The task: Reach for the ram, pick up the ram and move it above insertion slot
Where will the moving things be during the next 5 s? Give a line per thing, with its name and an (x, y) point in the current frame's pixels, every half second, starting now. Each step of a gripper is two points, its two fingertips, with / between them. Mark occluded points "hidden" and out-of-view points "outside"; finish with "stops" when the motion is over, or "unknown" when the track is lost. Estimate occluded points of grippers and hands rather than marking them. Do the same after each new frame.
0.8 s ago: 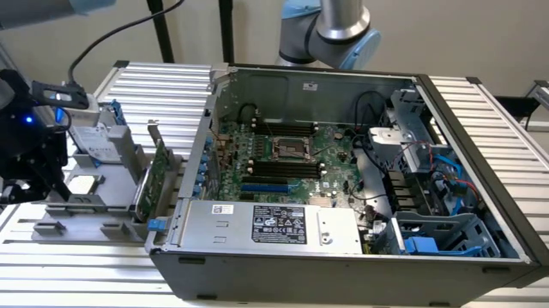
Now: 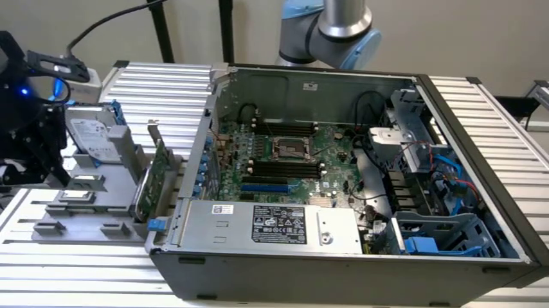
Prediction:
green RAM stick: (49, 181) (52, 171) (57, 161) (65, 152) (81, 150) (98, 148) (117, 146) (135, 146) (154, 145) (173, 145) (192, 144)
gripper: (61, 181)/(60, 183) (62, 170)/(61, 172) (65, 159)/(63, 161) (74, 149)/(73, 151) (91, 146)/(90, 149) (109, 144)/(108, 147) (127, 142)/(126, 144) (145, 141)/(144, 143) (164, 141)/(163, 143) (183, 141)/(182, 143) (202, 140)/(201, 142)

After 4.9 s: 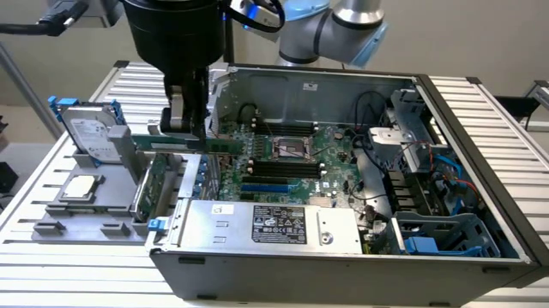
green RAM stick: (188, 145) (207, 144) (226, 143) (245, 142) (256, 137) (265, 130) (271, 123) (277, 117) (283, 111) (289, 110) (294, 108)
gripper: (198, 140)/(197, 143) (217, 140)/(216, 142) (235, 139)/(235, 141) (253, 138)/(253, 140) (265, 134)/(265, 136) (271, 126)/(271, 128) (277, 119)/(277, 121) (283, 113)/(283, 114) (290, 108)/(290, 110) (298, 105)/(298, 107) (305, 104)/(305, 105)

